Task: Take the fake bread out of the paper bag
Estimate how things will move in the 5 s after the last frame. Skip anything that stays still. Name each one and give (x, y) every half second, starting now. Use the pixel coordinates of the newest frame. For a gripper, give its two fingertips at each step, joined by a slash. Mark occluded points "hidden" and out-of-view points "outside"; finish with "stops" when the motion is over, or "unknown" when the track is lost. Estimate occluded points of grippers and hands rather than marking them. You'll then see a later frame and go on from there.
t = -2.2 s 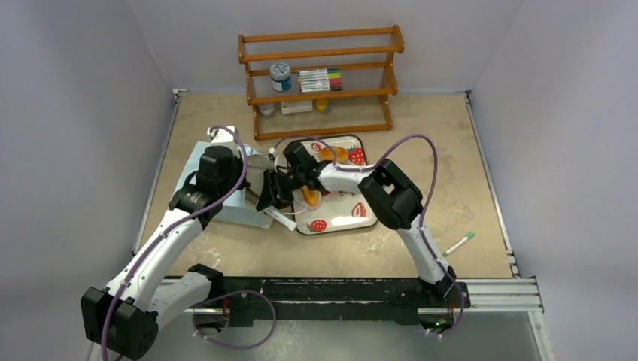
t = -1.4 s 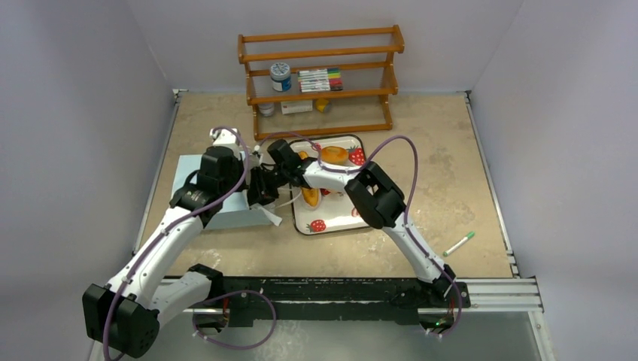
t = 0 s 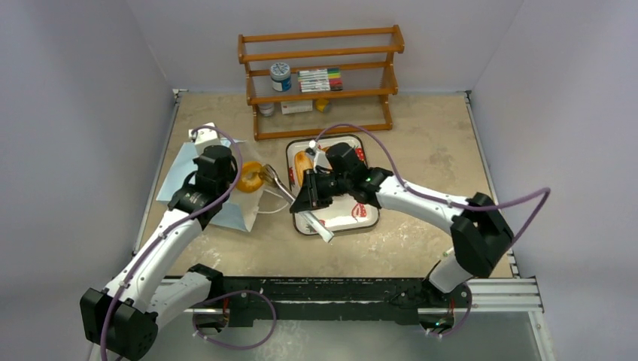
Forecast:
light blue paper bag: (212, 185) (214, 180) (218, 174) (222, 172) (223, 173) (228, 173) (235, 181) (234, 184) (235, 187) (229, 189) (219, 188)
metal tongs: (297, 203) (342, 191) (369, 194) (376, 207) (376, 210) (380, 207) (375, 189) (322, 200) (291, 207) (269, 209) (262, 207)
orange fake bagel: (250, 177) (311, 156) (345, 155) (353, 169) (351, 171) (351, 171) (351, 171) hidden hidden (351, 171) (351, 171)
robot's left gripper: (223, 164)/(224, 164) (224, 159)/(225, 158) (228, 153)/(228, 153) (231, 151)/(232, 151) (232, 151)/(233, 151) (236, 151)/(237, 151) (246, 158)/(247, 158) (249, 166)/(250, 166) (249, 164)/(249, 164) (234, 176)/(235, 176) (237, 171)/(238, 171)
robot's right gripper: (292, 210)/(295, 210) (336, 186)/(339, 187) (366, 194)/(368, 195) (369, 213)/(372, 214) (366, 213)/(374, 217) (371, 209)/(379, 213) (367, 191)/(373, 193) (314, 206)/(320, 205) (280, 221)/(285, 219) (268, 220)/(273, 219) (261, 215)/(266, 213)

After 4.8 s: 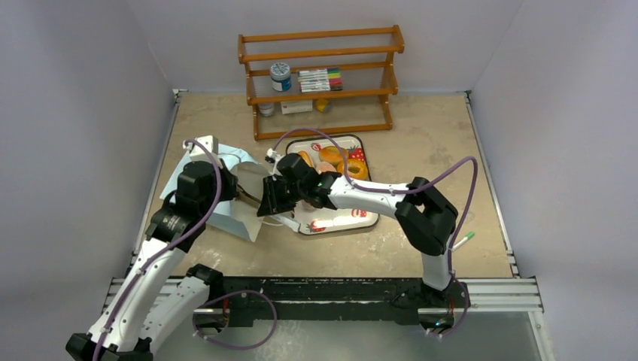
light blue paper bag: (217, 190) (222, 190) (227, 191) (231, 190) (233, 189) (235, 184) (237, 180) (243, 179) (235, 184) (215, 191) (212, 191)
metal tongs: (260, 206) (264, 210) (267, 213) (258, 202) (255, 195) (269, 204) (293, 206) (297, 206) (277, 210) (258, 225) (257, 221)
robot's left gripper: (236, 177)/(237, 177) (239, 176)/(240, 176) (250, 174)/(251, 174) (254, 172)/(255, 172) (253, 174)/(254, 174) (248, 173)/(248, 173) (247, 161)/(248, 161) (248, 160)/(249, 160) (249, 168)/(250, 168) (233, 178)/(234, 178) (239, 177)/(240, 178)
robot's right gripper: (260, 213)/(265, 212) (262, 219)/(269, 218) (263, 220)/(270, 219) (263, 212)/(271, 212) (250, 205)/(257, 204) (261, 221)/(264, 220) (291, 209)/(294, 208) (297, 215)/(300, 214) (273, 214)/(276, 213) (249, 238)/(252, 237) (250, 231)/(253, 231)

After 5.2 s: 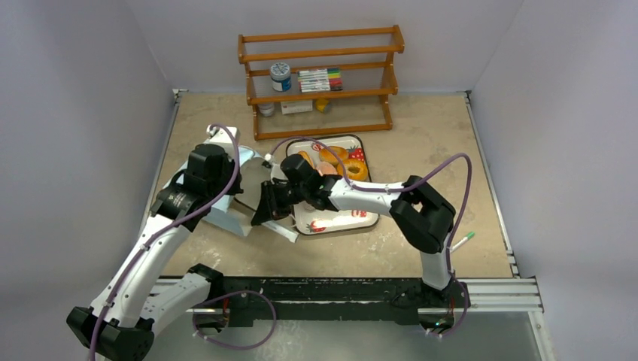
light blue paper bag: (214, 189) (226, 188) (233, 190) (230, 192) (223, 193) (221, 191) (224, 192) (224, 192) (225, 191) (225, 191) (226, 186)
metal tongs: (259, 216) (257, 207) (252, 213) (246, 219) (242, 220) (243, 219) (246, 217) (250, 204) (252, 202) (252, 199) (253, 195)
robot's left gripper: (241, 176)/(242, 177) (244, 177)/(245, 177) (250, 170)/(251, 171) (246, 167)/(254, 169) (207, 170)/(215, 164) (190, 174)/(196, 165) (242, 142)/(243, 142) (237, 139)/(245, 134) (197, 193)/(202, 177) (166, 207)/(162, 188) (168, 221)/(161, 204)
robot's right gripper: (253, 222)/(256, 222) (249, 210)/(252, 210) (249, 221)/(252, 221) (239, 226)/(242, 226) (239, 228)/(242, 228) (239, 226)/(242, 226) (244, 221)/(247, 221) (244, 207)/(247, 207) (248, 205)/(250, 205) (248, 204)/(251, 204) (250, 197)/(252, 197)

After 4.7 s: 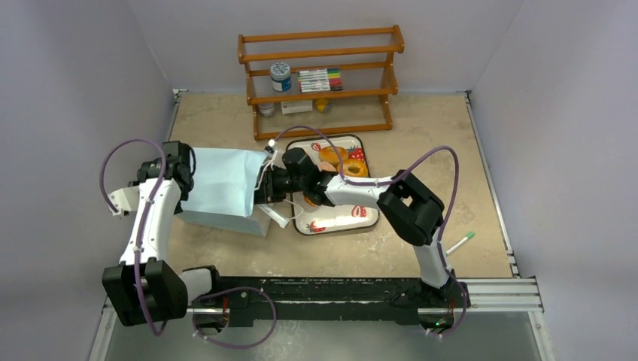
light blue paper bag: (225, 190) (227, 184) (229, 180) (229, 175) (230, 172) (232, 167) (234, 167) (236, 164) (236, 161) (235, 161) (230, 160)
robot's left gripper: (163, 211)/(156, 193) (168, 217)/(162, 199) (175, 195)/(173, 179) (177, 176)/(176, 159) (180, 172)/(181, 156) (182, 167)/(183, 152) (182, 167)/(184, 152) (183, 166)/(185, 152) (184, 164)/(186, 150) (183, 164)/(185, 150) (169, 149)/(171, 132)
robot's right gripper: (248, 201)/(251, 201) (250, 197)/(253, 197) (249, 203)/(251, 202) (256, 209)/(259, 208) (254, 208)/(257, 207) (252, 213)/(254, 214) (261, 217)/(263, 219) (248, 203)/(250, 205) (248, 208)/(250, 211) (248, 208)/(252, 212) (245, 200)/(249, 203)

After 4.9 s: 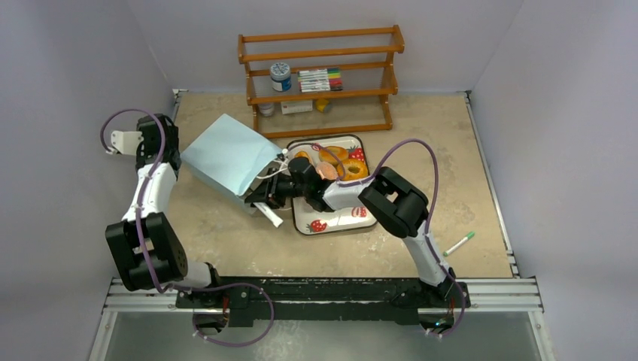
light blue paper bag: (230, 161) (228, 160) (225, 158) (218, 152) (215, 156) (217, 161) (216, 161) (214, 159) (212, 157) stops
metal tongs: (248, 194) (243, 187) (240, 183) (230, 177) (226, 195) (233, 186) (233, 185) (234, 182) (234, 181) (231, 186) (228, 191)
robot's left gripper: (168, 149)/(169, 131) (178, 150)/(180, 134) (176, 145)/(178, 129) (180, 149)/(184, 134) (181, 158)/(186, 144) (182, 161)/(187, 146) (181, 161)/(186, 147) (181, 164)/(186, 150) (180, 165)/(185, 151) (181, 164)/(186, 150) (184, 159)/(189, 146)
robot's right gripper: (246, 201)/(250, 205) (241, 193)/(245, 196) (238, 191)/(243, 194) (222, 179)/(227, 181) (225, 202)/(230, 204) (233, 193)/(238, 195) (237, 197)/(243, 199) (232, 184)/(242, 190) (226, 178)/(242, 186) (223, 185)/(240, 189) (220, 192)/(239, 192)

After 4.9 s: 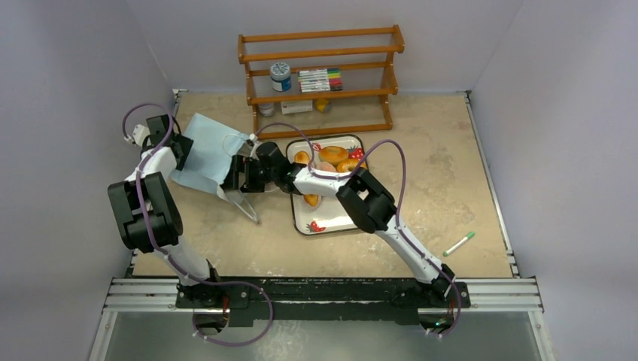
metal tongs: (229, 190) (225, 193) (221, 192) (219, 189) (218, 189) (217, 190) (218, 192) (220, 193) stops
robot's left gripper: (183, 161)/(189, 147) (185, 155)/(191, 142) (186, 148)/(192, 137) (189, 147)/(195, 136) (198, 147)/(204, 139) (202, 149)/(208, 140) (184, 140)/(188, 128) (172, 139)/(176, 126) (173, 149)/(177, 135) (165, 151)/(171, 137) (164, 157)/(171, 142)
robot's right gripper: (220, 191)/(239, 192) (216, 196)/(236, 195) (210, 195)/(229, 193) (215, 191)/(231, 192) (209, 191)/(226, 191) (216, 193)/(224, 193) (231, 201)/(233, 201) (238, 204)/(241, 203) (231, 225)/(252, 204) (224, 200)/(246, 180) (231, 225)/(251, 206)

